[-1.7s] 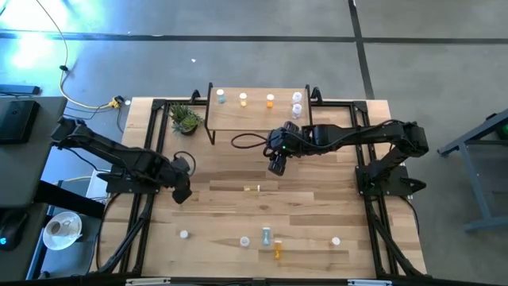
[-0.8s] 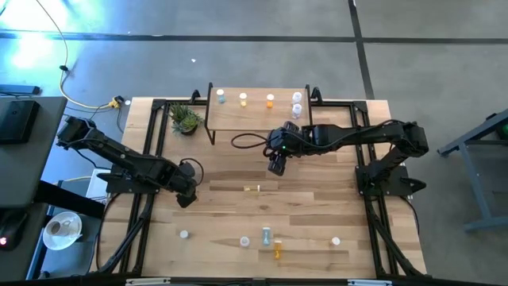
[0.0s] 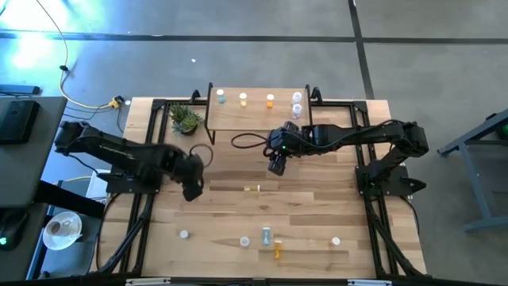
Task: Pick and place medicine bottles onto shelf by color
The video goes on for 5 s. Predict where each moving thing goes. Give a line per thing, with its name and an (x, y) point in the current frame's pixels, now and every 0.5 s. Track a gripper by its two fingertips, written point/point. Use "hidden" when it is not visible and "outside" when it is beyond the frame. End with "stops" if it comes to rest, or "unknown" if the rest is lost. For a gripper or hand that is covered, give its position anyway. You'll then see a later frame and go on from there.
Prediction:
robot's left gripper: (193, 179)/(196, 184) (218, 130)/(220, 135) (223, 105)/(226, 110) (235, 103)/(238, 107) (239, 107)/(241, 112) (241, 107)/(243, 112) (240, 107)/(242, 112) (241, 110)/(243, 115) stops
robot's right gripper: (267, 155)/(271, 145) (269, 154)/(273, 144) (271, 154)/(275, 144) (282, 157)/(287, 147) stops

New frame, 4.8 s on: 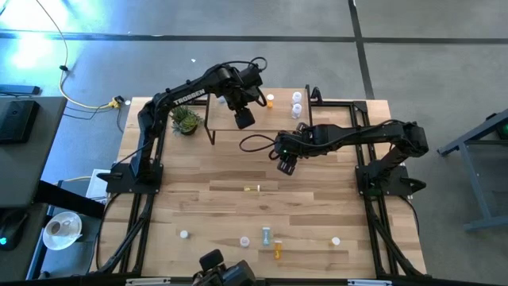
robot's left gripper: (241, 109)/(244, 118) (240, 102)/(243, 111) (234, 109)/(237, 119) (227, 133)/(230, 143) (225, 155)/(226, 165) (220, 173)/(220, 183) (214, 187)/(213, 197) (211, 190)/(211, 201) stops
robot's right gripper: (283, 154)/(288, 145) (283, 154)/(288, 145) (283, 160)/(287, 150) (279, 167)/(284, 157) (274, 177)/(276, 166) (270, 188)/(270, 177) (256, 218)/(252, 206) (250, 239)/(244, 228) (246, 248)/(240, 237) stops

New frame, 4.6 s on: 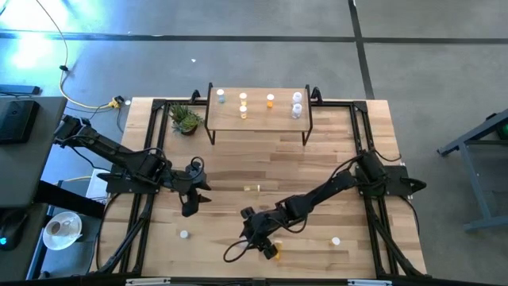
robot's right gripper: (246, 249)/(241, 239) (246, 250)/(240, 240) (244, 245)/(240, 239) (240, 217)/(238, 209) (249, 160)/(250, 152) (280, 114)/(285, 107) (297, 118)/(303, 112) (294, 123)/(300, 119) stops

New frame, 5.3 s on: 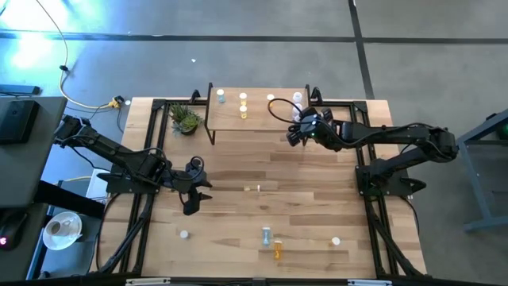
robot's left gripper: (212, 187)/(212, 198) (212, 187)/(212, 198) (212, 187)/(212, 198) (212, 187)/(212, 198) (212, 188)/(212, 198) (221, 190)/(219, 201) (234, 182)/(234, 193) (246, 182)/(246, 192) (253, 183)/(254, 193) (249, 183)/(249, 192) (248, 187)/(248, 192)
robot's right gripper: (293, 120)/(300, 116) (292, 120)/(302, 114) (291, 127)/(300, 120) (295, 162)/(303, 154) (299, 192)/(306, 182) (290, 193)/(297, 183) stops

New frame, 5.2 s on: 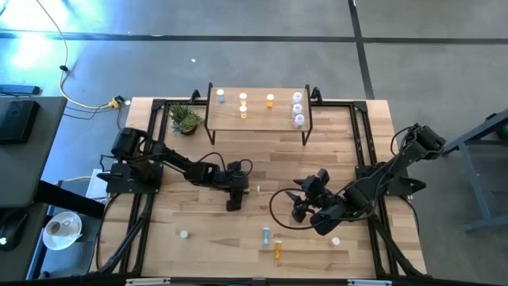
yellow medicine bottle: (252, 189) (262, 196) (271, 199) (269, 197) (268, 194) (268, 192) (267, 190) (268, 185) stops
robot's left gripper: (248, 189)/(248, 194) (259, 197)/(258, 201) (270, 196)/(268, 202) (269, 196)/(266, 202) (269, 191)/(267, 198) (269, 190)/(267, 196) (269, 189)/(266, 195) (270, 185)/(268, 191) (270, 184)/(268, 190) (271, 183)/(269, 189) (273, 178)/(269, 190)
robot's right gripper: (286, 191)/(293, 181) (281, 192)/(287, 180) (275, 189)/(281, 176) (272, 199)/(274, 183) (267, 194)/(270, 179) (264, 193)/(268, 178) (265, 196)/(268, 181) (262, 190)/(264, 175) (263, 190)/(264, 180) stops

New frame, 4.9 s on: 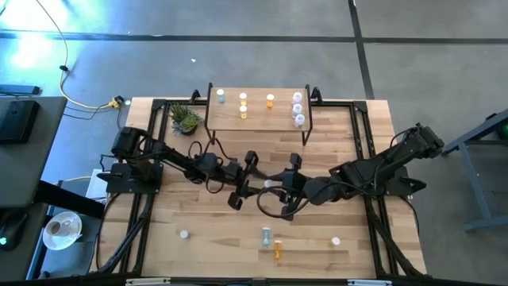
yellow medicine bottle: (268, 185) (270, 175) (266, 145) (264, 116) (261, 101) (250, 101) hidden hidden hidden hidden hidden
robot's left gripper: (272, 180)/(268, 191) (266, 166)/(262, 178) (249, 158)/(247, 170) (229, 164)/(226, 175) (220, 162)/(219, 174) stops
robot's right gripper: (263, 188)/(265, 181) (265, 176)/(267, 170) (261, 145)/(264, 139) (258, 114)/(262, 109) (257, 97)/(261, 93) (247, 98)/(250, 93) (237, 109)/(241, 105) (238, 116)/(242, 112) (238, 119)/(241, 115) stops

